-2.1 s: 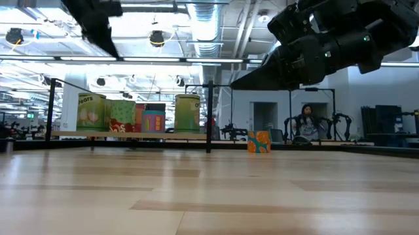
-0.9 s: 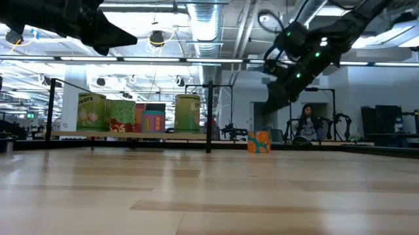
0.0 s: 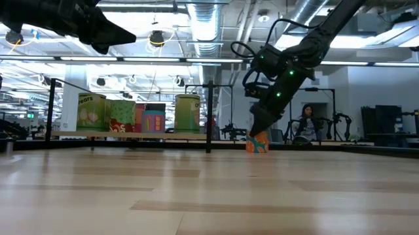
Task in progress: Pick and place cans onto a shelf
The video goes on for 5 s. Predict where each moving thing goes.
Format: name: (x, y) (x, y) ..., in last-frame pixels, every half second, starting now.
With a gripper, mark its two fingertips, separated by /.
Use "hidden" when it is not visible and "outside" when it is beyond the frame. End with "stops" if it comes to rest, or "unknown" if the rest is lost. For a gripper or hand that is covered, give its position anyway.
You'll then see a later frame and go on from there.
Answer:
small teal can with orange slices: (257, 142) (272, 133) (203, 127) (161, 127) (159, 134) (160, 140) (160, 140) (160, 140) (160, 140) (160, 138) (158, 74)
robot's left gripper: (135, 38)/(135, 38) (135, 43)/(135, 43) (135, 43)/(135, 43) (135, 43)/(135, 43) (136, 46)/(136, 46) (136, 46)/(136, 46) (143, 80)/(143, 80) (155, 102)/(154, 102) (163, 130)/(161, 133) (164, 125)/(164, 126) (164, 65)/(164, 65)
robot's right gripper: (253, 138)/(255, 137) (264, 124)/(264, 124) (194, 100)/(194, 101) (154, 117)/(155, 117) (155, 123)/(156, 122) (153, 110)/(156, 110) (190, 92)/(190, 92) (226, 80)/(225, 80) (229, 79)/(229, 79) stops

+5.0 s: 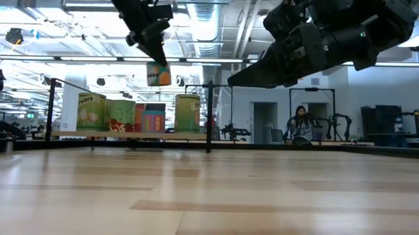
small teal can with orange slices: (158, 74) (160, 104) (162, 114) (160, 114) (161, 124) stops
robot's left gripper: (164, 65)/(164, 65) (168, 97)/(168, 97) (170, 105)/(170, 105) (168, 107)/(168, 107) (168, 115)/(168, 115) (168, 115)/(169, 115) (169, 111)/(171, 111) (168, 77)/(168, 77) (111, 50)/(111, 50) outside outside

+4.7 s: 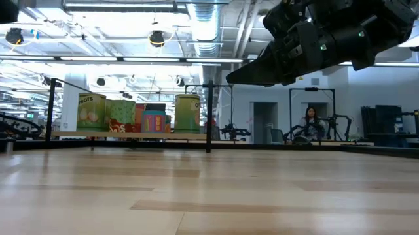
tall green Oranges can: hidden hidden hidden hidden (134, 101) (156, 107) (158, 121) (158, 129) stops
robot's left gripper: outside outside outside outside (107, 67)/(107, 67) (152, 82)/(152, 82) (156, 100)/(156, 100) (157, 103)/(158, 102) (163, 75)/(163, 72) (150, 79)/(149, 79) (156, 104)/(152, 105)

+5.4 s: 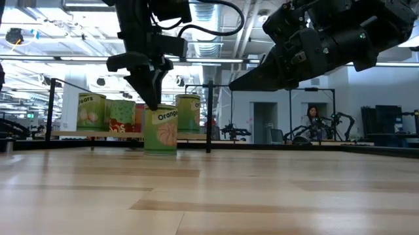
tall green Oranges can: (160, 130) (170, 91) (175, 94) (181, 97) (186, 105) hidden hidden hidden hidden hidden hidden
robot's left gripper: (157, 109)/(154, 111) (166, 69)/(166, 69) (178, 44)/(178, 44) (181, 80)/(181, 80) (188, 89)/(188, 89) (189, 100)/(189, 100) (190, 101)/(190, 101) (189, 98)/(190, 98) (196, 67)/(197, 67) (185, 53)/(185, 52) (157, 42)/(157, 41)
robot's right gripper: (231, 85)/(231, 86) (231, 85)/(231, 86) (231, 85)/(231, 85) (231, 85)/(231, 86) (232, 87)/(231, 87) (232, 87)/(232, 88) (232, 88)/(232, 88) (232, 88)/(232, 88) (236, 95)/(236, 95) (244, 82)/(243, 83) (245, 73)/(244, 74)

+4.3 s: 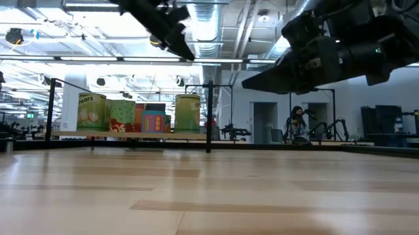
robot's left gripper: (193, 59)/(193, 59) (169, 44)/(170, 43) (140, 39)/(139, 37) (115, 33)/(113, 31) (106, 41)/(104, 39) (112, 50)/(110, 49) (111, 55)/(110, 54) (114, 58)/(114, 57) stops
robot's right gripper: (244, 84)/(244, 85) (243, 81)/(243, 81) (256, 60)/(256, 60) (286, 48)/(285, 48) (311, 52)/(311, 52) (320, 59)/(320, 60) (319, 74)/(318, 75) (316, 95)/(316, 96) stops

